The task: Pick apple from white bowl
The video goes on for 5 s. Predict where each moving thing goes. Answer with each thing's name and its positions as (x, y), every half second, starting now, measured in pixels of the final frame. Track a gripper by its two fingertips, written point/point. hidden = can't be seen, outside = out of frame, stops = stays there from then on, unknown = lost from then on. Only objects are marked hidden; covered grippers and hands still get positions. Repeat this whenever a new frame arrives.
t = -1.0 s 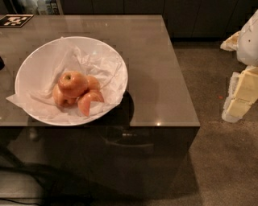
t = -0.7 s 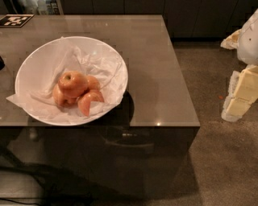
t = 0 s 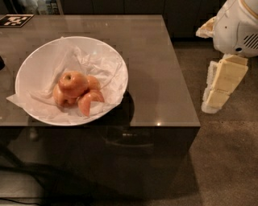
robot gripper: (208, 110)/(197, 35) (191, 109)/(176, 36) (184, 109)/(172, 39) (162, 101)/(153, 37) (159, 97)/(154, 30) (152, 93)/(151, 20) (139, 92)/(137, 15) (126, 94)/(123, 17) (112, 101)/(108, 33) (103, 98)/(101, 32) (95, 95)/(93, 30)

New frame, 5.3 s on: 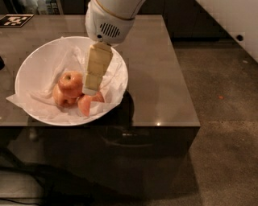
red apple: (73, 84) (73, 84) (73, 84) (73, 84) (73, 84) (73, 84) (71, 86) (69, 88) (69, 82) (70, 70) (72, 49)
robot gripper: (89, 93)/(89, 29) (82, 96)/(83, 37) (75, 100)/(77, 44) (69, 104)/(72, 52) (66, 110)/(70, 61) (65, 112)/(70, 69) (65, 102)/(68, 80) (65, 100)/(67, 82) (64, 94)/(67, 76) (65, 81)/(68, 63) (67, 60)/(71, 43)

